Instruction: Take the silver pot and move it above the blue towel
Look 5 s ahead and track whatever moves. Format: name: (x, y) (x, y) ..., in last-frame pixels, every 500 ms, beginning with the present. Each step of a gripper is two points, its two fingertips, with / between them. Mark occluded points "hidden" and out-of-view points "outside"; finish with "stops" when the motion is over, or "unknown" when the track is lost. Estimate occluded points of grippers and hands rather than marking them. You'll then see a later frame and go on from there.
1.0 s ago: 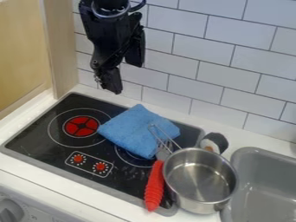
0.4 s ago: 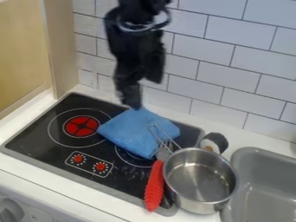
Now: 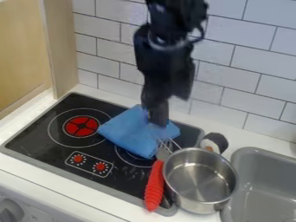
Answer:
silver pot: (200, 180) (200, 180) (200, 180) (200, 180) (204, 176) (210, 172) (205, 151) (196, 116) (168, 99) (156, 104) (152, 112)
black robot gripper: (162, 126)/(185, 99) (169, 154)/(190, 128) (175, 183)/(196, 157) (181, 211)/(202, 186) (188, 209)/(199, 195) (190, 201)/(196, 193) (185, 179)/(191, 171) (174, 145)/(179, 137) (151, 128)/(156, 121) (142, 130)/(147, 123) (142, 136)/(146, 129)

